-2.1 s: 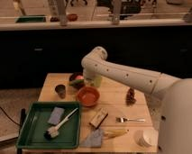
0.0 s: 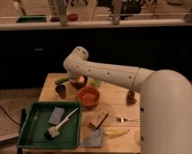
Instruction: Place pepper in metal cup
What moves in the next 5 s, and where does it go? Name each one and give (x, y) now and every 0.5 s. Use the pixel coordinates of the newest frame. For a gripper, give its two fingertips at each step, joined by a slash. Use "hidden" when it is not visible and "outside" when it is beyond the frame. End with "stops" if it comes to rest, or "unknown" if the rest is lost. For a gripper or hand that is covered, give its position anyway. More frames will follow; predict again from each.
green pepper: (62, 81) (61, 81) (58, 82) (57, 81) (53, 80) (49, 80) (47, 80) (47, 81) (48, 81) (49, 81) (50, 81)
robot's right gripper: (73, 81)/(73, 80) (72, 81)/(73, 80) (70, 81)/(70, 80) (66, 82)/(66, 81) (63, 81)/(63, 80) (59, 81)/(59, 80) (56, 83)/(56, 82) stops

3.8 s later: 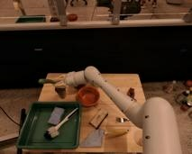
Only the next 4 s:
green pepper: (47, 81) (48, 81) (49, 81) (50, 81) (51, 81) (52, 81) (53, 81) (56, 84) (59, 88)
robot's right gripper: (55, 84)/(55, 83) (56, 84)/(56, 83) (55, 84)/(56, 83) (57, 84)/(57, 83) (57, 85)/(57, 84) (58, 85)/(58, 84) (59, 86)/(59, 82) (59, 91)/(61, 77) (59, 92)/(62, 76)

